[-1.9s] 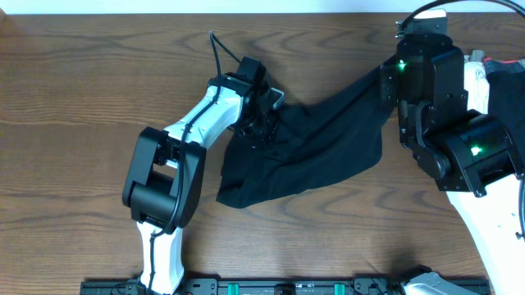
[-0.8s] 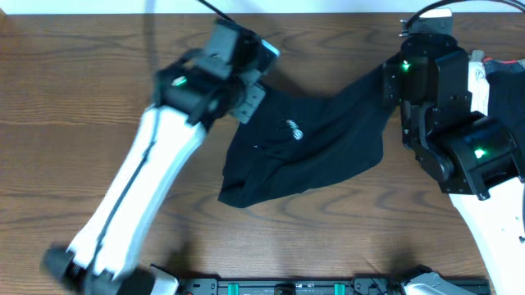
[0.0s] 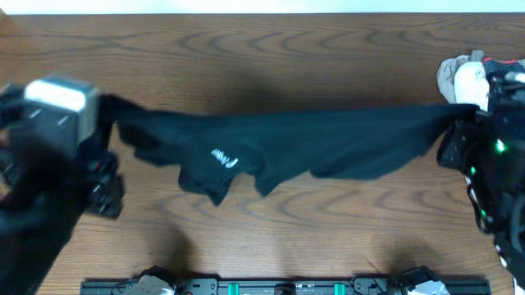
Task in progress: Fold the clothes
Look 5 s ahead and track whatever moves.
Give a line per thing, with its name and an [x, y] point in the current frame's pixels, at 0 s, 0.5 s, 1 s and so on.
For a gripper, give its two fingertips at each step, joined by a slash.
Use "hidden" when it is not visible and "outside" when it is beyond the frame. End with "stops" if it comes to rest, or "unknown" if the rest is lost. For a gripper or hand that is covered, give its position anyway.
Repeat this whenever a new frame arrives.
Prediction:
black T-shirt: [281, 143] [279, 139] [299, 41] [304, 93] [307, 125] [307, 125] [307, 125] [307, 125] [307, 125] [301, 132] [293, 145]
robot's left gripper: [109, 104]/[111, 104] outside outside [189, 55]/[195, 59] [159, 61]/[180, 72] [205, 109]/[226, 112] [211, 141]/[231, 134] [216, 155]/[235, 144] [229, 141]/[230, 141] [218, 154]/[219, 153] [199, 199]/[200, 199]
robot's right gripper: [469, 111]/[469, 111] [434, 38]/[434, 38] [446, 19]/[446, 19] [398, 95]/[412, 92] [383, 110]/[411, 105] [367, 113]/[398, 112] stops

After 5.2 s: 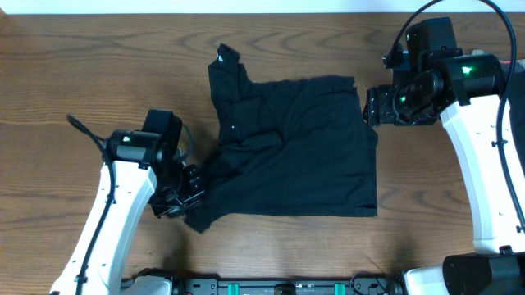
black T-shirt: [290, 151] [286, 153] [286, 153] [286, 153] [288, 154] [285, 152] [284, 152] [284, 152] [284, 152] [267, 146] [264, 147]
robot's left gripper: [193, 208]/[202, 204] [184, 178]/[209, 170] [195, 132]/[221, 131] [210, 125]/[233, 126] [222, 125]/[223, 125] [172, 125]/[184, 121] [222, 121]/[239, 125] [235, 123]/[248, 131] [197, 112]/[198, 113] [136, 126]/[140, 126] [117, 142]/[129, 138]
robot's right gripper: [364, 114]/[397, 114] [367, 119]/[389, 120] [350, 121]/[366, 123] [362, 123]/[362, 123] [370, 125]/[370, 125] [385, 128]/[386, 128] [379, 129]/[390, 130] [379, 133]/[389, 135] [365, 116]/[372, 116] [350, 133]/[357, 134] [354, 140]/[364, 141]

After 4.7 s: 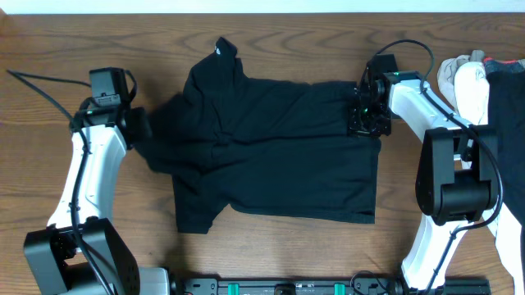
black T-shirt: [264, 147] [264, 147] [264, 147] [264, 147] [272, 142] [304, 129] [322, 122] [322, 122] [319, 122] [290, 117] [272, 114]
robot's left gripper: [124, 131]/[128, 130] [110, 145]/[129, 138] [148, 187]/[166, 174] [183, 173]/[196, 167] [186, 165]/[199, 161] [183, 161]/[201, 156] [201, 138]/[220, 137] [206, 140]/[224, 139] [209, 124]/[210, 124] [150, 92]/[169, 89] [158, 148]/[181, 139]
robot's right gripper: [350, 134]/[357, 135] [362, 134]/[374, 135] [371, 133]/[392, 137] [344, 101]/[344, 101] [330, 99]/[330, 99] [380, 80]/[387, 83] [372, 74]/[384, 78] [375, 87]/[390, 91] [367, 91]/[384, 93] [363, 112]/[383, 114] [358, 155]/[379, 158]

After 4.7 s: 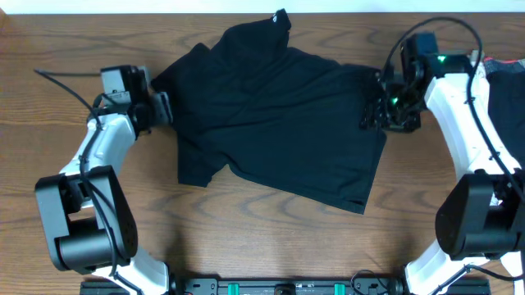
black T-shirt: [272, 114] [272, 114] [272, 114] [272, 114] [276, 118] [289, 121] [288, 122] [285, 125] [281, 130] [277, 135] [274, 139]
robot's left gripper: [145, 118]/[169, 112] [164, 161]/[185, 151] [182, 167]/[183, 166] [168, 166]/[169, 165] [162, 166]/[167, 163] [193, 176]/[207, 171] [212, 192]/[226, 184] [208, 199]/[209, 199] [195, 211]/[209, 203] [193, 221]/[214, 207] [201, 231]/[201, 230]
robot's right gripper: [361, 129]/[381, 131] [352, 175]/[369, 179] [346, 195]/[364, 200] [343, 204]/[357, 207] [379, 202]/[379, 202] [402, 196]/[402, 196] stops

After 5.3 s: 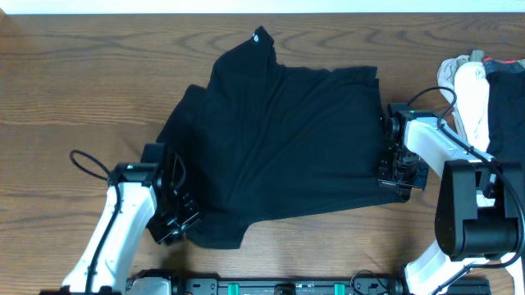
black T-shirt: [270, 143] [274, 142] [277, 142] [277, 142] [280, 142] [287, 144] [290, 144] [290, 144] [284, 138] [282, 136] [289, 143]
robot's left gripper: [182, 239]/[200, 227] [190, 196]/[199, 190] [196, 128]/[203, 127] [201, 94]/[213, 92] [201, 108]/[212, 108] [195, 109]/[207, 108] [203, 68]/[215, 68] [229, 82]/[234, 83] [200, 79]/[202, 79] [198, 80]/[201, 80] [189, 81]/[192, 81]
robot's right gripper: [401, 194]/[401, 194] [399, 189]/[399, 189] [382, 124]/[402, 132] [371, 95]/[381, 99] [370, 107]/[374, 109] [407, 129]/[409, 131] [403, 84]/[409, 88] [378, 89]/[385, 92] [382, 99]/[393, 103] [378, 108]/[378, 108] [400, 114]/[402, 115]

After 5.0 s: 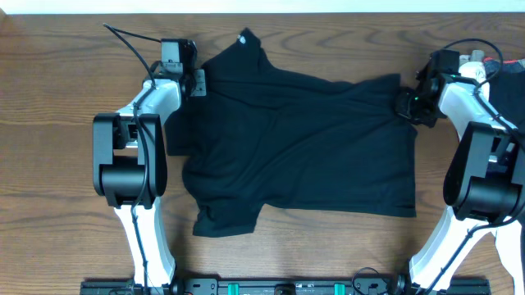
robot's left gripper: [189, 81]/[192, 81] [194, 72]/[201, 72] [222, 126]/[228, 126] [193, 130]/[199, 130] [166, 108]/[172, 108] [150, 146]/[158, 145] [192, 221]/[202, 216] [196, 232]/[214, 221] [206, 235]/[207, 235] [199, 212]/[200, 211] [197, 214]/[197, 214]
robot's right gripper: [400, 114]/[402, 115] [396, 100]/[402, 103] [363, 130]/[369, 131] [381, 141]/[386, 142] [395, 133]/[406, 138] [404, 132]/[423, 138] [382, 167]/[403, 174] [376, 182]/[397, 190] [377, 180]/[398, 189] [380, 186]/[409, 202] [384, 200]/[403, 217]

